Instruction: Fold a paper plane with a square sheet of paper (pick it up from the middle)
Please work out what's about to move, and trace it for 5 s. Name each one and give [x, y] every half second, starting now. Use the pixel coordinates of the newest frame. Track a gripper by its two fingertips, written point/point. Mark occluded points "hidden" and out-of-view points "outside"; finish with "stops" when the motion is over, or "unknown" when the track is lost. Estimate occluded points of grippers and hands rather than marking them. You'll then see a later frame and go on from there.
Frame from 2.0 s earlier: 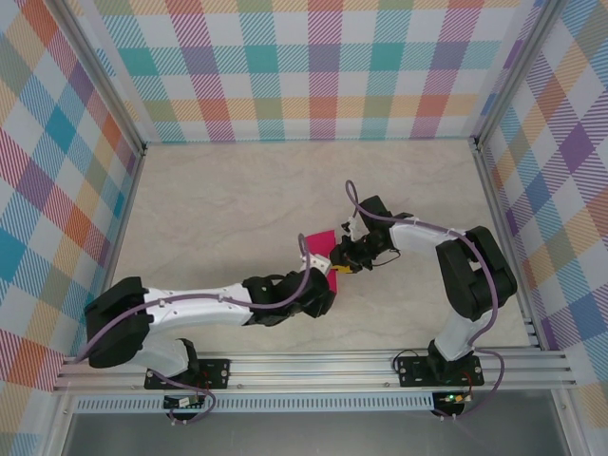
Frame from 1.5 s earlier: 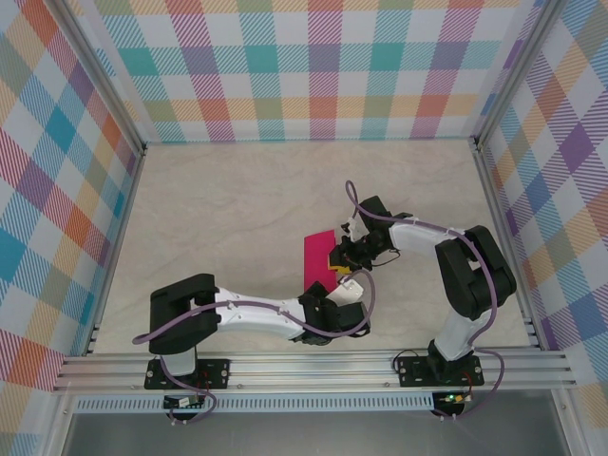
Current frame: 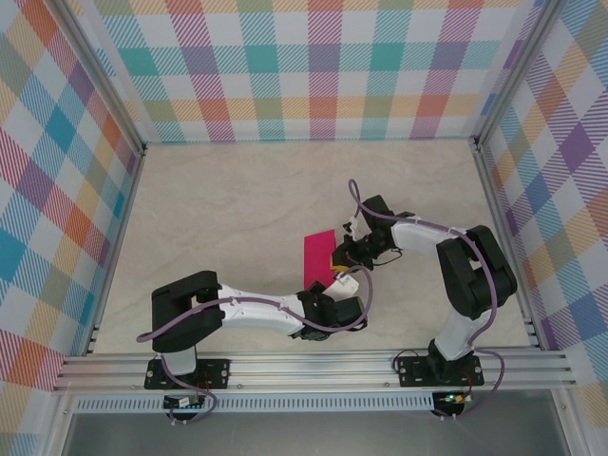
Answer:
robot's left gripper: [319, 287]/[330, 297] [322, 291]/[322, 291] [317, 295]/[317, 295] [307, 300]/[307, 300] [307, 300]/[307, 300] [304, 299]/[304, 299] [304, 293]/[304, 293] [302, 292]/[302, 292] [300, 289]/[300, 289] stops
robot's right gripper: [331, 267]/[332, 268] [334, 265]/[337, 267] [339, 252]/[342, 253] [317, 252]/[320, 253] [318, 269]/[322, 270] stops

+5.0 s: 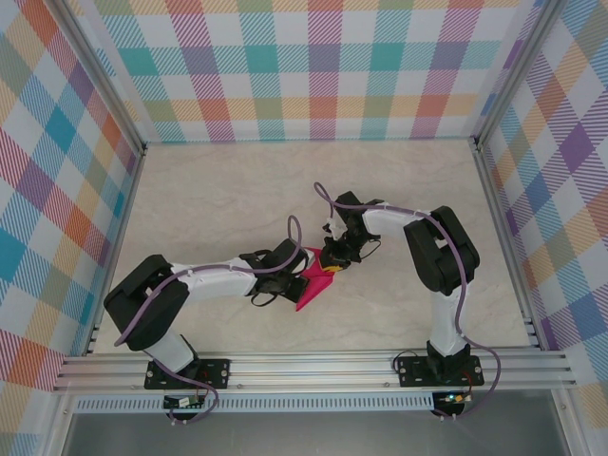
robot's right gripper: [323, 269]/[326, 270] [323, 269]/[326, 270] [326, 248]/[330, 249] [324, 258]/[326, 259] [324, 258]/[326, 259] [323, 259]/[325, 259] [322, 255]/[326, 255] [336, 287]/[336, 287] [305, 302]/[305, 302] stops

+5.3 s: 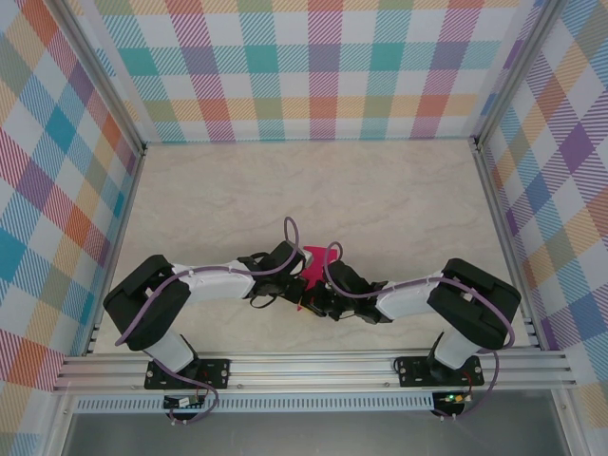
robot's right gripper: [300, 304]/[300, 304] [299, 303]/[299, 303] [301, 307]/[301, 307] [303, 303]/[303, 303] [322, 258]/[322, 258] [320, 262]/[320, 262] [320, 262]/[320, 262] [320, 262]/[320, 262] [319, 262]/[319, 262] [332, 253]/[332, 253] [315, 296]/[315, 296]

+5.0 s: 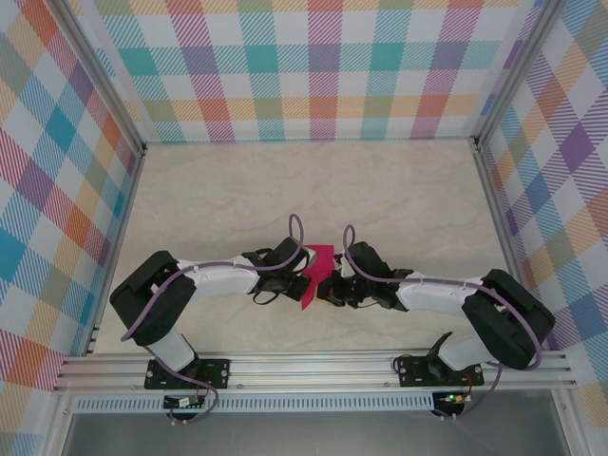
robot's right gripper: [315, 297]/[315, 297] [306, 305]/[306, 305] [305, 307]/[305, 307] [311, 292]/[311, 292] [312, 295]/[312, 295] [316, 283]/[316, 283] [318, 283]/[318, 283] [324, 273]/[324, 273] [329, 273]/[329, 273] [331, 270]/[331, 270] [335, 268]/[335, 268]

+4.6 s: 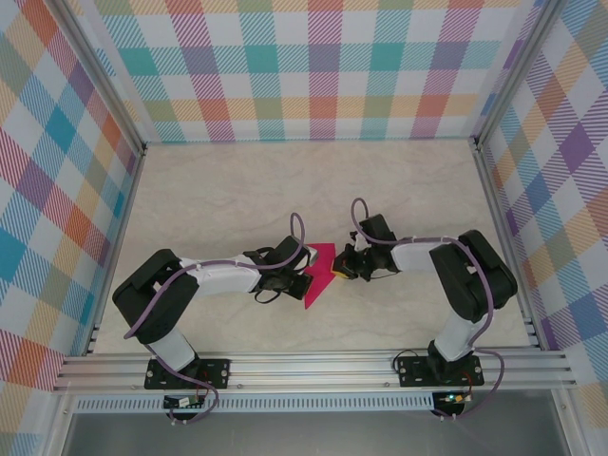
robot's left gripper: [305, 287]/[305, 287] [305, 287]/[305, 287] [305, 287]/[305, 287] [302, 289]/[304, 290] [285, 270]/[300, 274] [286, 282]/[294, 280] [309, 288]/[314, 286] [305, 297]/[307, 297] [305, 297]/[306, 297] [313, 289]/[315, 289] [310, 302]/[311, 301]
robot's right gripper: [332, 270]/[332, 270] [335, 268]/[335, 268] [326, 260]/[326, 260] [324, 275]/[324, 275] [327, 277]/[327, 277] [325, 277]/[325, 277] [325, 277]/[325, 277] [323, 274]/[323, 274] [312, 283]/[312, 283] stops

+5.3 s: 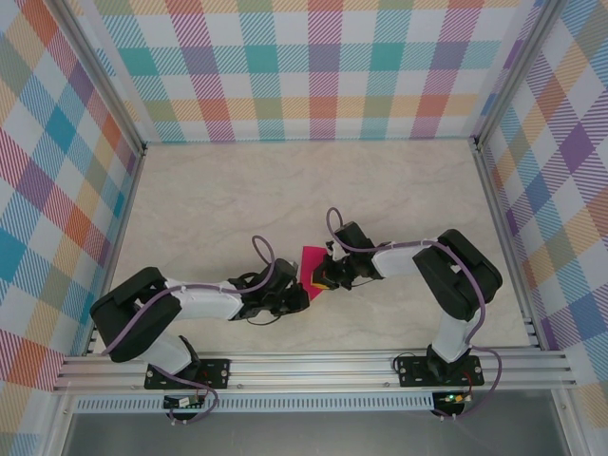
robot's left gripper: [306, 302]/[308, 302] [301, 299]/[303, 299] [306, 300]/[307, 300] [303, 302]/[303, 302] [306, 301]/[306, 301] [306, 301]/[306, 301] [306, 302]/[306, 302] [306, 302]/[307, 302] [291, 313]/[293, 312] [290, 307]/[292, 307] [312, 303]/[312, 303]
robot's right gripper: [313, 283]/[313, 283] [313, 283]/[313, 283] [313, 283]/[313, 283] [317, 282]/[317, 282] [316, 280]/[316, 280] [331, 276]/[331, 276] [328, 266]/[328, 266] [320, 282]/[320, 282] stops

